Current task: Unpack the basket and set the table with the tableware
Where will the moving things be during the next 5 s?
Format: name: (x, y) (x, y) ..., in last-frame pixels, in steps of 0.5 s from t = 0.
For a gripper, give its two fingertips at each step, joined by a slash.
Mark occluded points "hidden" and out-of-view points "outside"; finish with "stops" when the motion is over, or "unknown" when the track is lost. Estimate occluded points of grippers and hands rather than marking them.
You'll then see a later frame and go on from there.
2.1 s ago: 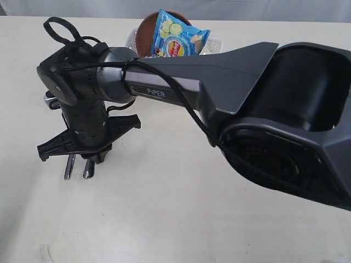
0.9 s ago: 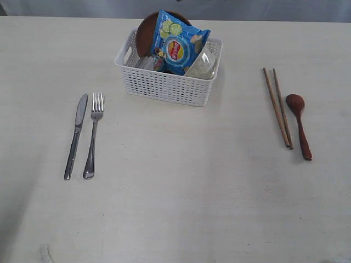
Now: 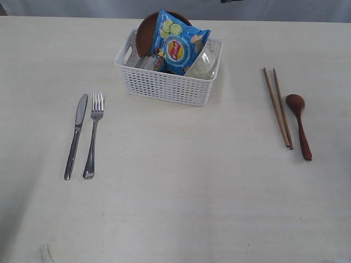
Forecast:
blue chip bag: (178, 43) (178, 43) (178, 43) (173, 42) (170, 18) hidden (276, 31) (275, 36) (274, 44) stops
brown wooden plate: (163, 38) (163, 38) (163, 38) (163, 35) (162, 18) (224, 0) (264, 19) (266, 39) (265, 46) (264, 48) (263, 48)
shiny steel cup: (148, 68) (148, 68) (148, 68) (144, 65) (140, 64) stops
robot's right gripper: outside (182, 12)/(203, 6) (160, 17)/(175, 4) (167, 19)/(170, 16) outside outside (296, 15)/(300, 19) (286, 31)/(289, 35) (284, 38)/(287, 42) (288, 31)/(296, 41) (308, 10)/(310, 14)

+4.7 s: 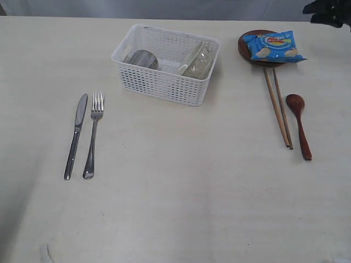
pale ceramic bowl: (196, 64) (196, 64) (196, 64) (196, 64) (196, 64) (196, 64) (196, 64) (195, 65) (190, 71) (177, 97) (164, 122)
robot's right gripper: (302, 7)/(309, 17) (321, 17)/(321, 17) (298, 12)/(298, 12) (283, 65)/(283, 65) (281, 67)/(281, 67) (274, 57)/(274, 57) (216, 1)/(223, 2) (184, 17)/(207, 18) (195, 56)/(204, 56) (208, 9)/(210, 9) (183, 33)/(185, 33)

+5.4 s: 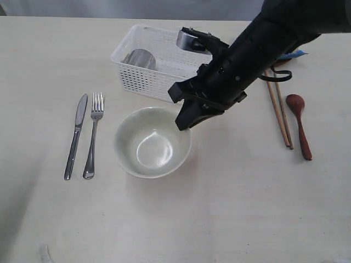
pale ceramic bowl: (153, 142) (148, 150) (152, 146) stops
robot's right gripper: (178, 124)/(180, 124) (174, 140)/(175, 140) (174, 131)/(180, 131) (173, 124)/(191, 125) (176, 67)/(194, 73) (164, 3)/(182, 11) (166, 36)/(181, 40) (155, 26)/(171, 29) (135, 36)/(150, 38) (134, 47)/(148, 46) (133, 51)/(147, 50)

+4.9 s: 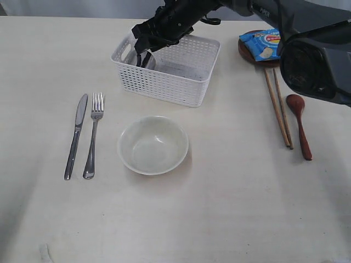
white plastic basket: (166, 65) (159, 73) (161, 72) (165, 69) (174, 62) stops
shiny steel cup: (139, 63) (135, 71) (136, 71) (142, 70) (164, 67) (164, 67) (158, 67) (151, 66) stops
robot's right gripper: (134, 50)/(148, 49) (131, 62)/(143, 60) (129, 63)/(142, 62) (189, 53)/(189, 53) (185, 27)/(185, 27) (140, 57)/(140, 57) (167, 27)/(167, 27) (158, 43)/(158, 43) (154, 61)/(154, 61) (154, 46)/(154, 46) (132, 37)/(156, 36)

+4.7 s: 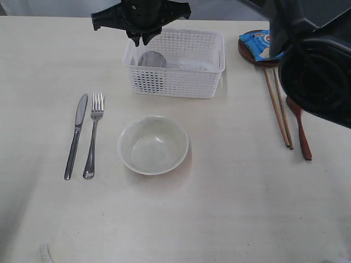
shiny steel cup: (152, 66) (152, 66) (152, 66) (151, 65) (155, 56) (166, 35) (166, 41) (163, 51) (162, 60) (163, 64) (166, 69)
robot's right gripper: (138, 44)/(144, 43) (133, 50)/(164, 50) (134, 53)/(163, 61) (136, 63)/(163, 69) (151, 65)/(180, 64) (151, 26)/(181, 23) (145, 36)/(175, 33) (152, 53)/(179, 49) (146, 55)/(174, 52) (144, 58)/(177, 51) (148, 75)/(178, 68)

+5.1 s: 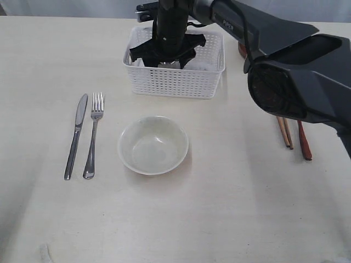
shiny steel cup: (167, 70) (167, 23) (184, 14) (252, 59) (242, 103) (237, 123) (239, 109) (240, 106) (240, 106) (237, 104) (229, 92)
robot's right gripper: (150, 74)/(177, 67) (149, 18)/(180, 15) (163, 11)/(198, 8) (225, 54)/(257, 57) (216, 122)/(237, 133) (216, 124)/(237, 134) (219, 108)/(240, 114) (220, 106)/(242, 111) (221, 104)/(242, 108) (218, 104)/(239, 108) (218, 102)/(240, 105)

